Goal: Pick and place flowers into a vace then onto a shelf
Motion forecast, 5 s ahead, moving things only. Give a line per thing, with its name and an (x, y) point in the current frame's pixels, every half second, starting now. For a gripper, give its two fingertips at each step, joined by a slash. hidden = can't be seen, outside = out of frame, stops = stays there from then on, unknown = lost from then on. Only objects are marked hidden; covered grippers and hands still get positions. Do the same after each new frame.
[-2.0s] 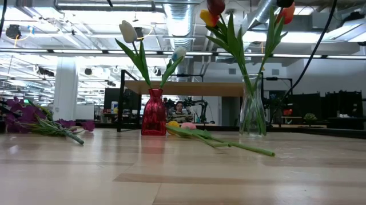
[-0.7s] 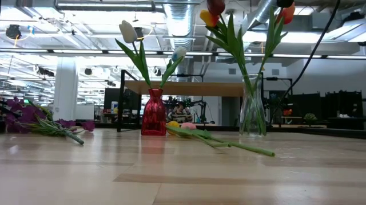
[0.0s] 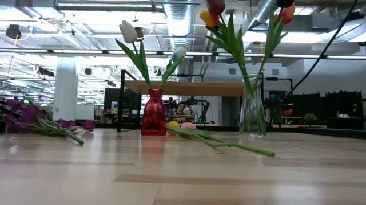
red tulip: hidden hidden hidden hidden hidden hidden hidden (253, 14) (249, 21) (248, 26) (248, 32)
robot's right gripper: outside outside outside outside outside (251, 6)/(251, 6) (247, 6)/(247, 6) (246, 3)/(246, 4) (247, 11)/(247, 11) (242, 21)/(241, 21) (243, 20)/(239, 22)

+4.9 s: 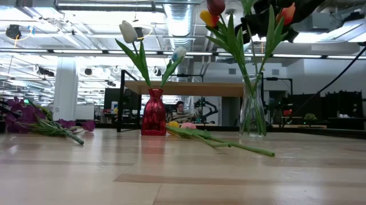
red tulip: (249, 27) (244, 45) (241, 60) stops
robot's right gripper: (244, 19)/(241, 21) (241, 26)/(236, 30) (243, 37)/(235, 45) (251, 20)/(242, 28) (247, 4)/(247, 8) outside/(245, 3) outside outside outside outside outside

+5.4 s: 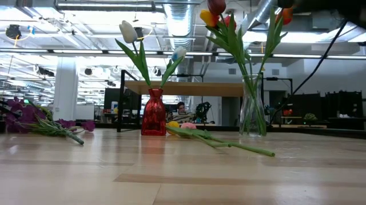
pink tulip: (216, 139) (216, 139) (218, 140) (223, 141) (240, 137) (250, 106) (237, 63) (167, 29) hidden hidden hidden
yellow tulip: (192, 135) (192, 135) (192, 135) (190, 135) (182, 137) (173, 145) stops
robot's right gripper: outside/(280, 18) (233, 130)/(244, 133) (226, 152)/(237, 152) (245, 163)/(245, 163) (279, 148)/(279, 148) (300, 92)/(300, 92) (308, 27)/(308, 27) outside outside outside outside

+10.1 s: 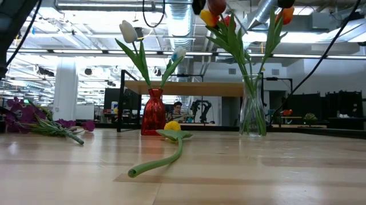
pink tulip: (230, 9) (231, 10) (234, 9) (236, 13) (238, 17) (238, 19) (240, 22) (240, 27) (240, 33) (241, 37) (246, 49)
robot's left gripper: outside outside outside outside (243, 13)/(243, 12) (243, 12)/(243, 9) (245, 10)/(245, 2) outside outside outside (210, 10)/outside

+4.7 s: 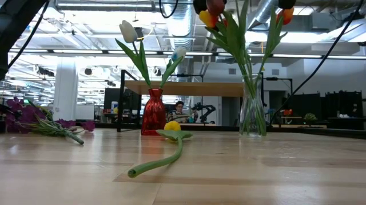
pink tulip: (242, 39) (249, 56) stops
robot's left gripper: (224, 2)/outside outside outside outside outside outside outside outside outside outside outside
robot's right gripper: outside outside outside outside (161, 3)/(174, 12) (143, 110)/(153, 113) (159, 142)/(169, 141) (135, 145)/(166, 143) (120, 102)/(152, 105) (158, 130)/(180, 127) (162, 143)/(182, 139)

